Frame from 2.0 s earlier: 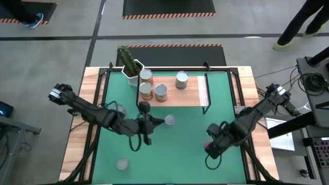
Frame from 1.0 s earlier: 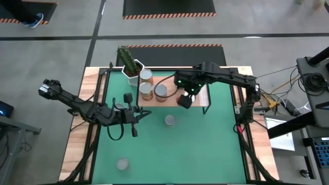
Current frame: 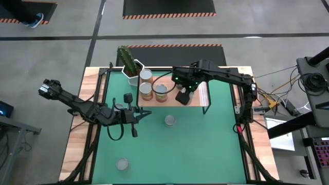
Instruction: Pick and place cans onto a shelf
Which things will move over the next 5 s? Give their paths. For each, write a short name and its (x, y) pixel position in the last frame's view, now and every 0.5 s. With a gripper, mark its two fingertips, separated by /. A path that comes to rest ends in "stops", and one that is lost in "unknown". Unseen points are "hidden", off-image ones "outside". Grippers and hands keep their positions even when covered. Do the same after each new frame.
red-labelled tin can: (187, 96) (187, 96) (187, 96) (187, 96) (186, 95) (183, 93) (181, 91) (178, 90) (176, 89) (173, 88) (172, 88)
robot's right gripper: (182, 97)/(187, 87) (187, 93)/(191, 82) (191, 105)/(193, 92) (196, 104)/(196, 103) (190, 102)/(190, 102) (180, 98)/(180, 98) (188, 98)/(188, 98) (181, 95)/(181, 95) (182, 94)/(182, 94) (179, 91)/(179, 91) (181, 94)/(181, 94)

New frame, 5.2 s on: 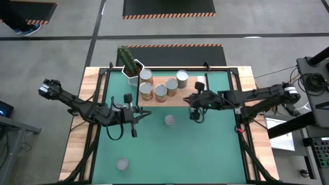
red-labelled tin can: (172, 87) (172, 87) (172, 87) (172, 87) (172, 87) (172, 87) (172, 87) (172, 87) (170, 86) (167, 82) (165, 81)
robot's left gripper: (151, 112)/(151, 112) (159, 113)/(159, 113) (169, 104)/(169, 104) (171, 87)/(171, 87) (172, 82)/(172, 82) (171, 80)/(171, 80) (172, 81)/(172, 81) (171, 80)/(171, 80) (169, 78)/(169, 78) (166, 74)/(166, 74) (164, 75)/(164, 75)
robot's right gripper: (183, 99)/(183, 99) (186, 107)/(186, 107) (196, 107)/(196, 107) stops

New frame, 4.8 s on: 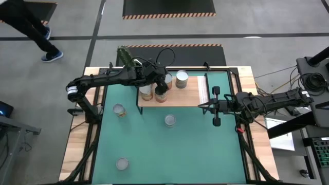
robot's left gripper: (164, 75)/(164, 75) (161, 73)/(161, 73) (160, 74)/(160, 74) (160, 73)/(160, 73) (159, 73)/(159, 73) (158, 73)/(158, 73) (159, 76)/(159, 76) (167, 97)/(167, 97) (165, 95)/(165, 95) (165, 100)/(165, 100) (162, 125)/(162, 125)

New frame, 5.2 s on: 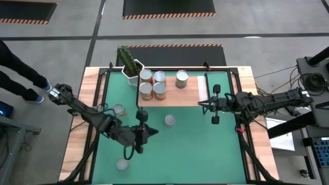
robot's left gripper: (158, 131)/(158, 131) (146, 121)/(146, 121) (139, 113)/(139, 113) (138, 113)/(138, 113) (137, 113)/(137, 113) (136, 112)/(136, 112) (132, 108)/(132, 108) (132, 106)/(132, 106) stops
robot's right gripper: (198, 103)/(198, 103) (189, 100)/(189, 100) (178, 96)/(178, 96) (170, 89)/(170, 89) (167, 81)/(167, 81) (167, 78)/(167, 78) (166, 75)/(166, 75) (165, 70)/(165, 70) (165, 72)/(165, 72) (161, 91)/(161, 91) (165, 117)/(165, 117)

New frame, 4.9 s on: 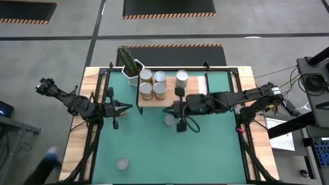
green-labelled tin can: (182, 79) (182, 79) (182, 79) (182, 79) (182, 79) (182, 79) (182, 79) (182, 79) (182, 79) (180, 79) (173, 77)
robot's right gripper: (163, 110)/(163, 110) (174, 129)/(174, 129) (176, 128)/(176, 128) (178, 107)/(178, 107) (187, 77)/(187, 77) (184, 75)/(184, 75) (180, 75)/(180, 75) (184, 73)/(184, 73) (193, 81)/(193, 81) (185, 81)/(185, 81) (179, 79)/(179, 79)

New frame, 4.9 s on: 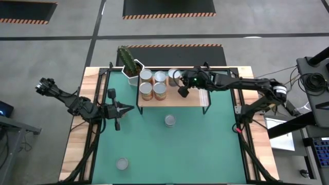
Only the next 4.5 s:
green-labelled tin can: (174, 77) (170, 75) (168, 74) (167, 73) (167, 73) (166, 73) (165, 74) stops
robot's right gripper: (180, 79)/(180, 79) (175, 78)/(175, 78) (172, 76)/(172, 76) (178, 72)/(178, 72) (172, 67)/(172, 67) (170, 67)/(170, 67) (169, 67)/(169, 67) (167, 66)/(167, 66) (168, 66)/(168, 66) (160, 76)/(160, 76)

